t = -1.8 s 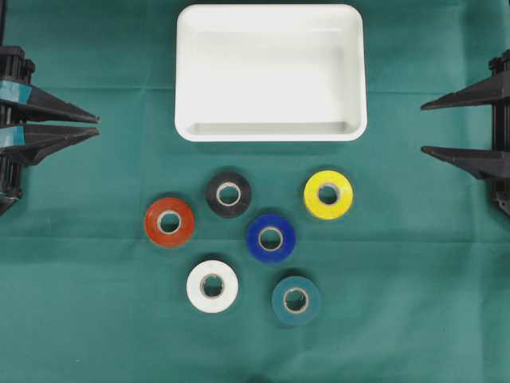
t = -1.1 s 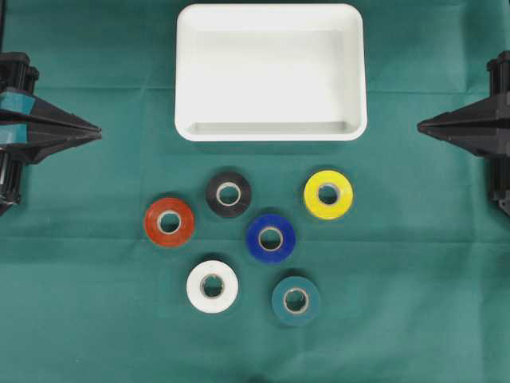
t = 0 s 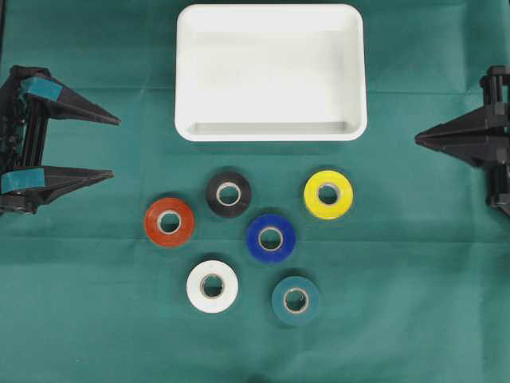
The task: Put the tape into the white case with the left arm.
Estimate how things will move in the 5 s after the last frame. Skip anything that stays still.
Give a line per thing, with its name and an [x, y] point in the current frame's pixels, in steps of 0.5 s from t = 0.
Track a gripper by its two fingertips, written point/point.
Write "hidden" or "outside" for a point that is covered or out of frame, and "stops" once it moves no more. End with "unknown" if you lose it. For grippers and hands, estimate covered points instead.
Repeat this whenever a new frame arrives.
robot's left gripper: [115, 114]/[105, 183] [117, 118]/[109, 185] [144, 118]/[141, 180] [161, 125]/[160, 184] [165, 127]/[165, 185] [186, 151]/[182, 208] [194, 182]/[185, 239] [195, 184]/[186, 240] [216, 189]/[207, 246] [251, 198]/[243, 253] [275, 206]/[268, 260]
robot's right gripper: [425, 131]/[425, 129] [429, 158]/[426, 115] [428, 161]/[428, 122] [432, 167]/[432, 129] stops

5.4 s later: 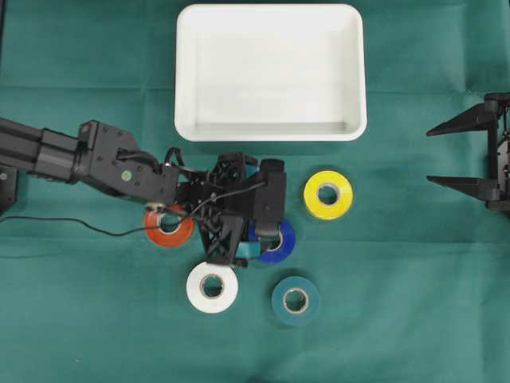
blue tape roll: [271, 238] [271, 238] [270, 233] [266, 244] [256, 220] [242, 169] [226, 121] [220, 103] [218, 99] [218, 94] [218, 94]
robot's left gripper: [276, 198]/[271, 251] [278, 188]/[276, 238] [278, 208]/[277, 225] [273, 224]/[271, 238] [269, 210]/[267, 226] [237, 122]/[240, 137] [221, 77]/[225, 91] [219, 81]/[223, 96] [215, 69]/[226, 114] [188, 72]/[198, 122] [161, 93]/[167, 143]

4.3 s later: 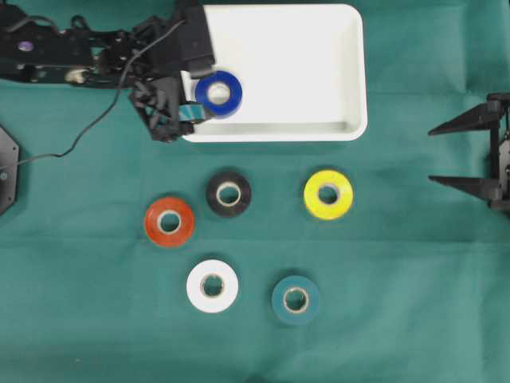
robot's left gripper: [206, 67]/[215, 116] [162, 84]/[170, 133] [153, 117]/[154, 168] [121, 147]/[115, 199] [117, 177]/[103, 228] [122, 184]/[106, 235] [168, 209]/[150, 259] [221, 227]/[204, 277] [231, 238]/[214, 288] [232, 242]/[215, 289] [235, 245]/[219, 290]

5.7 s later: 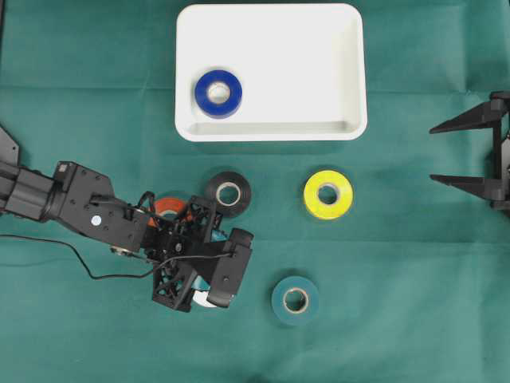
white tape roll: [212, 282] [208, 274] [222, 221] [249, 141] [268, 96] [271, 93] [269, 98] [267, 102] stops
robot's left gripper: [228, 262]/[223, 276] [219, 261]/[213, 276] [231, 197]/[228, 212] [253, 108]/[255, 122] [273, 71]/[276, 84] [273, 68]/[277, 81] [260, 60]/[271, 102] [258, 70]/[267, 114] [211, 85]/[217, 133] [196, 96]/[201, 143] [166, 146]/[161, 194]

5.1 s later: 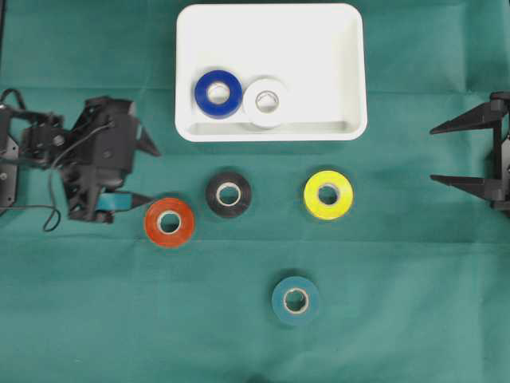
robot's left gripper: [159, 153]/[152, 202] [134, 171]/[122, 220] [134, 171]/[122, 221] [154, 185]/[141, 233] [209, 209]/[195, 257] [269, 228]/[255, 276] [305, 250]/[291, 299] [313, 259]/[298, 306] [318, 264]/[304, 308] [318, 261]/[305, 305] [313, 278]/[309, 291]

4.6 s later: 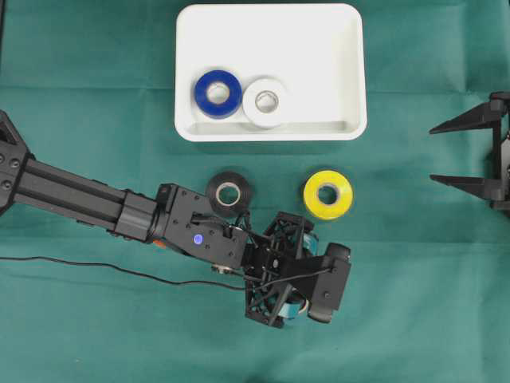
teal tape roll: [296, 300] [295, 296] [282, 289] [262, 250] [234, 152] [229, 77] [228, 69] [227, 62] [226, 54] stops
robot's left gripper: [317, 264]/[305, 302] [312, 277]/[307, 290] [298, 268]/[293, 283] [275, 222]/[271, 236] [241, 127]/[242, 141] [229, 50]/[233, 63] [221, 27]/[226, 39] [214, 22]/[228, 52] [208, 22]/[226, 61] [191, 45]/[205, 89] [147, 68]/[159, 114]

